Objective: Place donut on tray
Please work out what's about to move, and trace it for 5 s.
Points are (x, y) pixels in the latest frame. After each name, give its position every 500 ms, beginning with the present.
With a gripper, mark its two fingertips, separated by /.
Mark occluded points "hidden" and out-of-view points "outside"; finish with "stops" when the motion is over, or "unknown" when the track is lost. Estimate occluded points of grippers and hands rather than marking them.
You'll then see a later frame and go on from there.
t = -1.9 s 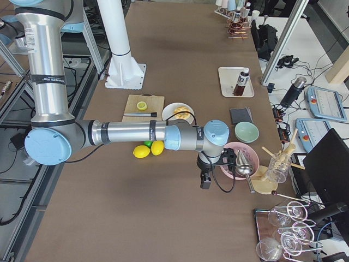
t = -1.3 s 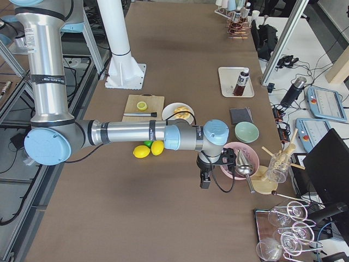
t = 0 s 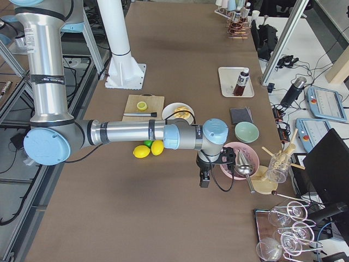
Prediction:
white round plate: (178, 115) (178, 115) (178, 115) (178, 115) (178, 115) (178, 115) (178, 115) (178, 115) (176, 114) (180, 105) (186, 93)
robot's right gripper: (201, 166)/(202, 184) (203, 150)/(205, 168) (205, 127)/(208, 144) (198, 116)/(200, 131) (189, 113)/(191, 127) (183, 117)/(184, 131) (181, 120)/(182, 132) (180, 122)/(180, 131) (178, 126)/(178, 128) (177, 122)/(177, 123) (189, 107)/(189, 107)

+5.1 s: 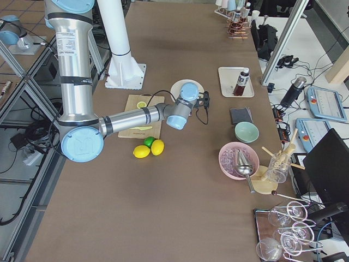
white round plate: (187, 91) (197, 72) (197, 61) (197, 52) (198, 48) (200, 45) stops
golden glazed donut: hidden (203, 70) (203, 61) (202, 51) (203, 48) (205, 45) stops
robot's left gripper: outside outside outside (207, 13)/(210, 13) (206, 26)/(209, 26) (203, 31)/(205, 31) (200, 34)/(201, 34) (199, 37)/(200, 37) stops
robot's right gripper: (190, 104)/(190, 105) (198, 84)/(198, 84) (196, 65)/(196, 65) (193, 57)/(193, 58) (194, 55)/(194, 56) (197, 53)/(197, 54) (199, 52)/(199, 52) (200, 52)/(200, 52) (200, 52)/(200, 52) (199, 51)/(199, 51) (201, 47)/(199, 54)

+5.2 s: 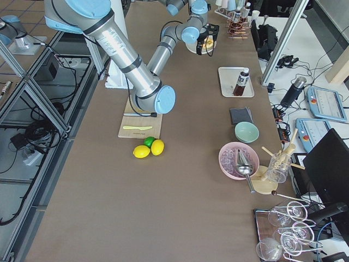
white round plate: (201, 44) (204, 44) (208, 41) (217, 32) (225, 29) (231, 41) (234, 55) (237, 68) (236, 72) (235, 75) (234, 77)
golden glazed donut: (206, 43) (208, 43) (212, 40) (220, 32) (227, 29) (232, 38) hidden hidden hidden hidden hidden
robot's left gripper: (198, 37)/(198, 37) (199, 39)/(199, 39) (206, 28)/(206, 28) (212, 20)/(212, 20) (219, 21)/(220, 21) (224, 35)/(224, 35) (226, 53)/(227, 53) (226, 65)/(227, 65) (225, 68)/(226, 68) (222, 68)/(228, 68) (222, 62)/(231, 62)
robot's right gripper: (202, 44)/(200, 54) (208, 37)/(204, 49) (213, 38)/(210, 51) (220, 54)/(218, 66) (227, 80)/(229, 93) (225, 99)/(229, 112) (219, 106)/(222, 120) (217, 107)/(219, 121) stops

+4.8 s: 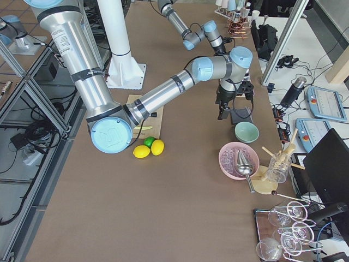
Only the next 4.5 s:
robot's left gripper: (222, 66)/(230, 66) (219, 52)/(228, 52) (213, 26)/(218, 30) (208, 4)/(210, 10) outside outside stops
robot's right gripper: (217, 104)/(219, 119) (215, 107)/(217, 122) (205, 128)/(207, 143) (191, 153)/(193, 171) (187, 168)/(188, 186) (190, 180)/(192, 200) (192, 179)/(194, 198) (194, 176)/(196, 195) stops

